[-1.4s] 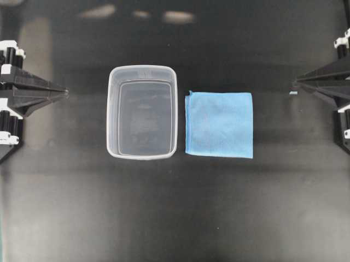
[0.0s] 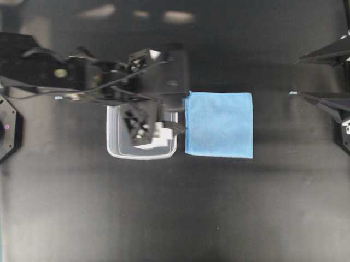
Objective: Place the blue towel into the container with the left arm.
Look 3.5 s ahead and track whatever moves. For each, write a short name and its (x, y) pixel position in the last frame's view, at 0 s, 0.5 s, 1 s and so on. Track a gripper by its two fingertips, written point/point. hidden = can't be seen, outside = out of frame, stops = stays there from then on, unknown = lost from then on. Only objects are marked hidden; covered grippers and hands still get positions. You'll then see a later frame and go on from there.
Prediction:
blue towel: (219, 125) (219, 125) (219, 125) (219, 130) (219, 134) (197, 138) (167, 125) (149, 115)
robot's left gripper: (182, 89)/(183, 130) (220, 110)/(217, 146) (214, 119)/(211, 152) (213, 130)/(212, 148) (203, 139)/(202, 144) (179, 126)/(178, 132) (130, 104)/(129, 110) (128, 99)/(128, 105)
robot's right gripper: (302, 98)/(300, 56) (309, 96)/(306, 53) (310, 96)/(307, 53) (310, 96)/(307, 53) (313, 95)/(310, 52) (313, 95)/(310, 52) (314, 95)/(311, 52) (317, 94)/(314, 50)

